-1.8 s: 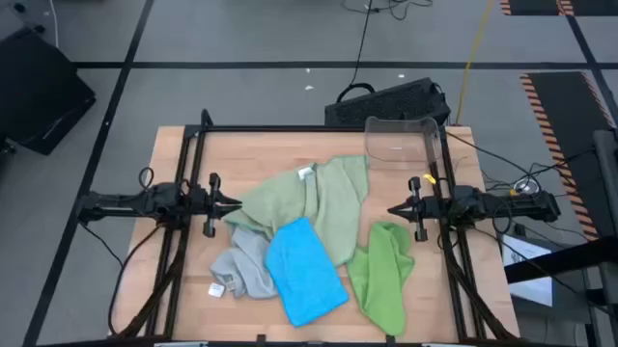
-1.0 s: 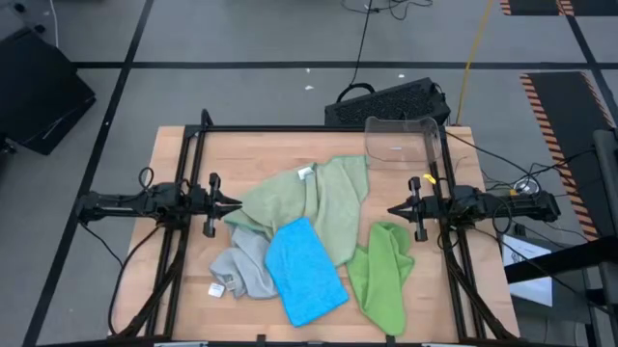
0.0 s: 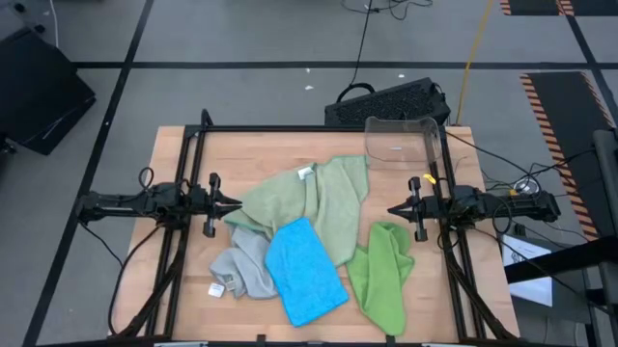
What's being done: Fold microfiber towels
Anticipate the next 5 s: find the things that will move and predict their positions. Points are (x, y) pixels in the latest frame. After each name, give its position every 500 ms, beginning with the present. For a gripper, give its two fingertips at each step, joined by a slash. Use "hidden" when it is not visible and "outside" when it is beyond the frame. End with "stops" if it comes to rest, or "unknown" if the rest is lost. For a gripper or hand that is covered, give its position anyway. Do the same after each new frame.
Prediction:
robot's right gripper: (386, 213)/(386, 213) (386, 213)/(386, 213) (386, 213)/(386, 213) (386, 213)/(386, 213) (386, 213)/(386, 213) (386, 213)/(386, 213) (386, 213)/(386, 213) (386, 209)/(386, 209) (391, 201)/(391, 201) (389, 190)/(389, 190) (377, 191)/(377, 191)

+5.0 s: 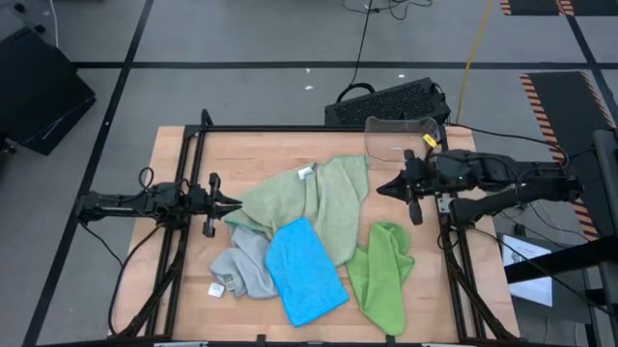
blue microfiber towel: (305, 273) (305, 273) (305, 273) (305, 273) (305, 273) (305, 273) (305, 273) (305, 273) (308, 268) (315, 262) (319, 260)
robot's left gripper: (243, 205)/(243, 208) (243, 205)/(242, 208) (231, 194)/(231, 197) (250, 201)/(249, 204) (263, 207)/(263, 210) (273, 218)/(273, 222) (279, 224)/(279, 227) (278, 232)/(278, 235) (280, 233)/(280, 236) (287, 231)/(286, 241) (294, 238)/(293, 245)
robot's right gripper: (377, 191)/(377, 191) (375, 188)/(375, 188) (374, 190)/(374, 190) (364, 203)/(364, 203) (361, 206)/(361, 206) (339, 221)/(339, 219) (316, 233)/(319, 223) (304, 224)/(307, 215) (305, 227)/(305, 227) (324, 217)/(324, 217) (325, 221)/(326, 220)

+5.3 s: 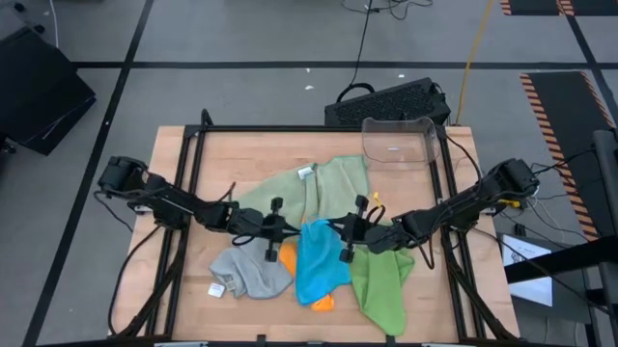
blue microfiber towel: (320, 261) (307, 256) (308, 264) (304, 264) (299, 262) (295, 260) (295, 260) (295, 260) (307, 256) (318, 251) (325, 254)
robot's left gripper: (301, 232)/(301, 233) (282, 249)/(282, 249) (291, 277)/(290, 277) (301, 190)/(301, 190) (286, 264)/(286, 264) (289, 268)/(289, 269) (290, 269)/(290, 271) (290, 264)/(287, 272) (299, 265)/(296, 276) (302, 243)/(302, 244) (302, 244)/(303, 253)
robot's right gripper: (327, 223)/(328, 220) (323, 238)/(327, 223) (317, 244)/(321, 227) (315, 235)/(322, 219) (313, 245)/(318, 227) (305, 259)/(307, 243) (295, 269)/(294, 262) (306, 260)/(306, 260) (331, 243)/(331, 243) (355, 235)/(355, 235) (355, 260)/(355, 260)

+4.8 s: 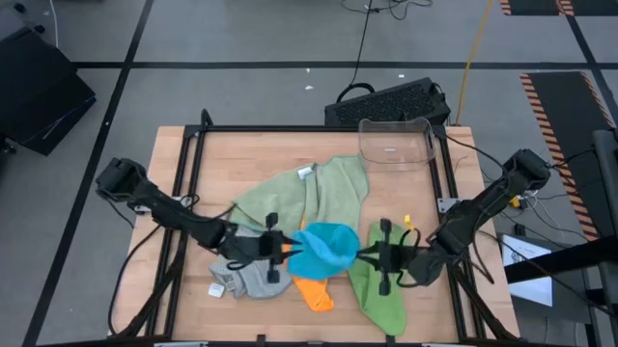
blue microfiber towel: (323, 250) (330, 260) stops
robot's left gripper: (303, 244)/(303, 251) (308, 275)/(306, 283) (309, 271)/(307, 280) (308, 281)/(306, 290) (312, 286)/(309, 295) (313, 275)/(312, 284) (312, 287)/(311, 295) (317, 296)/(315, 303) (326, 269)/(321, 286) (322, 280)/(319, 285) (319, 277)/(318, 279)
robot's right gripper: (352, 255)/(352, 255) (360, 265)/(360, 265) (361, 264)/(361, 264) (361, 263)/(361, 263) stops

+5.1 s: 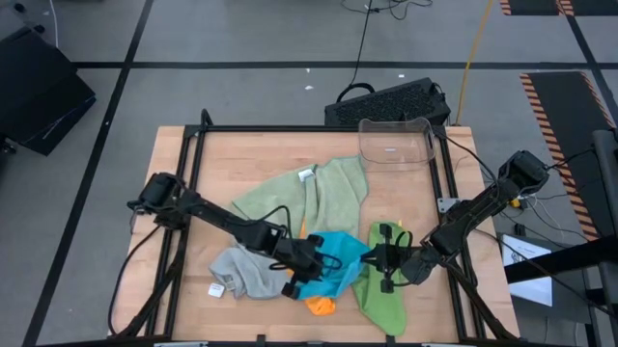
blue microfiber towel: (332, 264) (332, 264) (331, 265) (326, 258) (313, 245) (312, 243) (315, 249) stops
robot's left gripper: (324, 274)/(322, 279) (329, 271)/(322, 282) (313, 288)/(313, 289) (310, 270)/(310, 271) (287, 231)/(287, 231) (280, 250)/(280, 250) (282, 275)/(280, 285) (284, 266)/(282, 279) (284, 277)/(284, 279) (281, 282)/(281, 282) (284, 285)/(283, 286)
robot's right gripper: (358, 259)/(358, 258) (357, 257)/(357, 257) (357, 258)/(357, 257) (349, 252)/(349, 252) (346, 223)/(346, 222) (339, 245)/(339, 244) (348, 251)/(348, 250) (349, 250)/(349, 250) (349, 250)/(349, 249) (350, 247)/(350, 247) (350, 267)/(349, 258)

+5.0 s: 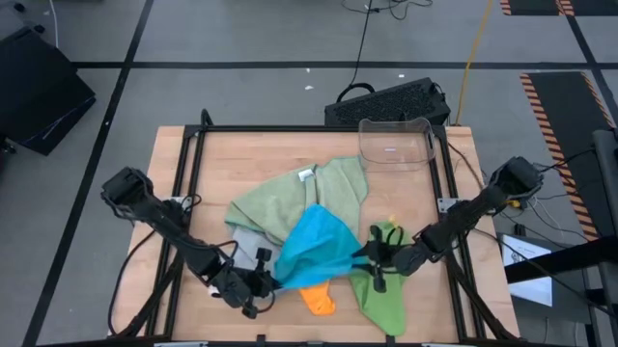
blue microfiber towel: (316, 251) (319, 256) (319, 256) (319, 256) (319, 257) (319, 257) (319, 257) (319, 257) (320, 262) stops
robot's left gripper: (284, 285)/(283, 286) (284, 287)/(284, 287) (287, 283)/(287, 283) (288, 282)/(287, 283) (288, 281)/(288, 282) (288, 280)/(288, 282) (290, 277)/(289, 279) (289, 279)/(289, 281) (278, 293)/(276, 301) (285, 295)/(283, 305) (289, 290)/(286, 299)
robot's right gripper: (350, 267)/(349, 258) (357, 293)/(353, 279) (355, 304)/(350, 292) (355, 304)/(349, 296) (355, 305)/(355, 305) (356, 311)/(351, 304) (355, 309)/(351, 302) (351, 302)/(351, 302) (354, 292)/(354, 292) (349, 283)/(349, 283) (349, 283)/(349, 283)

